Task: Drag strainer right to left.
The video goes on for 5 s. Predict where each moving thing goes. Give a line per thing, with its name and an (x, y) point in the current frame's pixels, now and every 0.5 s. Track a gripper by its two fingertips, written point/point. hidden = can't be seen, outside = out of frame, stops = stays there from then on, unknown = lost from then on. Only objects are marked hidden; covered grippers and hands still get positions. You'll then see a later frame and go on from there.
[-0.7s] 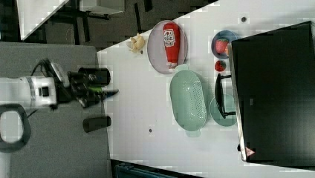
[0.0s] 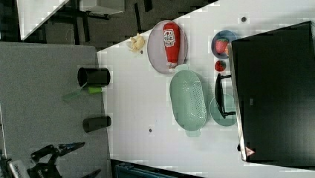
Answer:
green oval strainer: (188, 100) (188, 100) (188, 100) (188, 101) (187, 102) (184, 101) (176, 103) (167, 106) (158, 109) (150, 108) (143, 108)
black robot gripper: (85, 143)/(101, 170) (147, 117)/(157, 139) (172, 100)/(179, 120) (182, 91)/(187, 111) (190, 97)/(194, 116) (185, 96)/(189, 114) (175, 97)/(177, 115) (164, 100)/(167, 117) (155, 103)/(157, 119) (148, 102)/(150, 118) (142, 101)/(143, 117)

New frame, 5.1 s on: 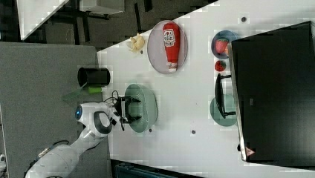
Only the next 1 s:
green oval strainer: (141, 108) (134, 106) (134, 109)
black robot gripper: (141, 101)/(141, 117) (133, 100)/(134, 115) (136, 109)/(136, 125)

